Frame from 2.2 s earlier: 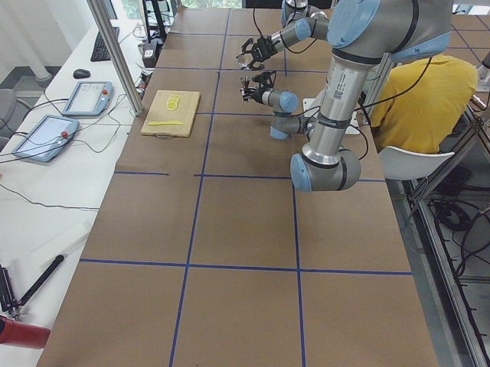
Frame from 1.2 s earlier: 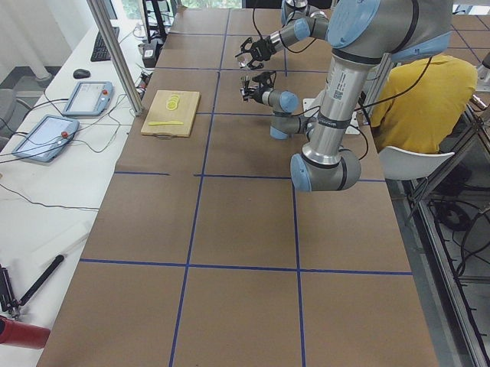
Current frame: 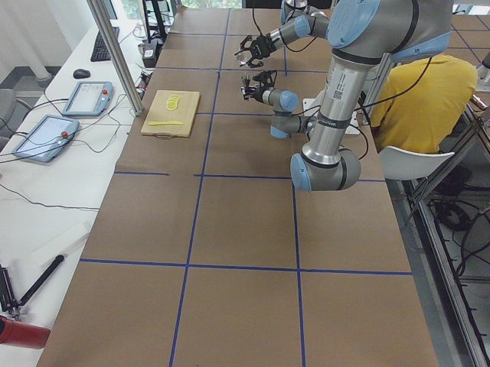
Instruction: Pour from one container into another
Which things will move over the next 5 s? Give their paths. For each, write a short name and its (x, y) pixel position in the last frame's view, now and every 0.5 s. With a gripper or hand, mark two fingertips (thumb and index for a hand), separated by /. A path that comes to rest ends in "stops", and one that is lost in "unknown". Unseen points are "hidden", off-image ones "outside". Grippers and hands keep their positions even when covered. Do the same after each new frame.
small metal measuring cup: (246, 83) (242, 82) (235, 92) (225, 110) (215, 128) (212, 153) (211, 180) (212, 196) (215, 205) stops
clear glass cup: (240, 57) (240, 52) (240, 46) (239, 41) (238, 35) stops
robot's left gripper: (243, 90)/(246, 89) (241, 89)/(244, 88) (231, 91)/(234, 89) (216, 105)/(219, 103) (211, 133)/(214, 130) (209, 166)/(211, 163) (209, 192)/(211, 188) (207, 207)/(208, 203) (214, 212)/(214, 208) stops
robot's right gripper: (238, 66)/(234, 57) (238, 61)/(234, 52) (237, 55)/(235, 47) (235, 49)/(235, 43) stops

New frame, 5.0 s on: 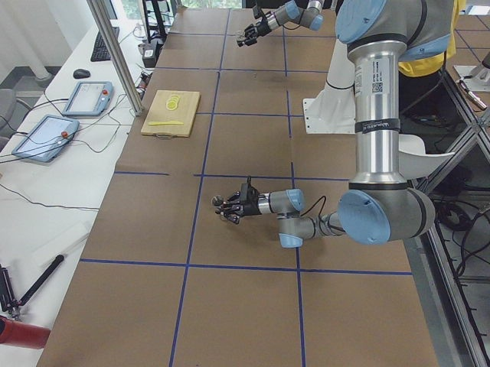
clear glass cup: (240, 35) (240, 38) (240, 41) (240, 44) (240, 48) (243, 51) (246, 55) (249, 59) (250, 60) stops
robot's left gripper: (216, 212)/(217, 208) (217, 214)/(219, 206) (219, 219)/(223, 200) (224, 217)/(229, 197) (228, 206)/(233, 186) (228, 203)/(235, 184) (219, 209)/(227, 190) (209, 215)/(218, 196) (205, 217)/(214, 197) (202, 215)/(211, 195) (201, 214)/(210, 194)
robot's right gripper: (238, 47)/(237, 42) (238, 48)/(237, 43) (238, 50)/(237, 45) (238, 54)/(238, 49) (238, 56)/(238, 52) (238, 61)/(239, 57) (242, 64)/(242, 59) (246, 68)/(246, 63) stops

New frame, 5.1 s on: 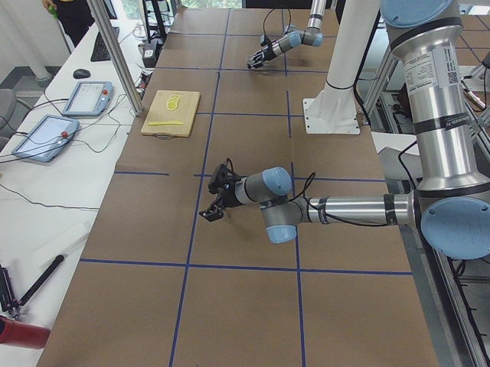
human hand on the left: (55, 7)/(52, 11) (48, 17)/(45, 23) (41, 27)/(39, 35) (39, 39)/(38, 48) (39, 48)/(39, 58) (36, 50)/(37, 63) (33, 53)/(34, 68) (39, 51)/(40, 63) (46, 49)/(46, 58) (51, 47)/(51, 54) (53, 48)/(52, 54)
human hand on the right: outside outside (82, 24)/(86, 28) (79, 26)/(83, 30) (71, 30)/(75, 34) (63, 35)/(66, 39) (54, 40)/(57, 43) (64, 34)/(68, 38) (76, 28)/(79, 31) (84, 18)/(88, 22) (87, 8)/(90, 12)
robot's left gripper: (201, 213)/(210, 193) (201, 212)/(210, 192) (201, 212)/(210, 192) (202, 213)/(212, 193) (191, 218)/(203, 199) (180, 230)/(194, 209) (177, 244)/(192, 222) (185, 258)/(200, 234) (199, 259)/(211, 234) (207, 264)/(218, 237) (212, 263)/(222, 236)
robot's right gripper: (247, 70)/(248, 65) (249, 71)/(249, 63) (249, 65)/(250, 58) (250, 58)/(250, 50) (242, 48)/(241, 40) (234, 34)/(233, 25) (239, 22)/(235, 14) (250, 18)/(245, 12) (250, 14)/(245, 9) (251, 6)/(245, 1) (251, 6)/outside

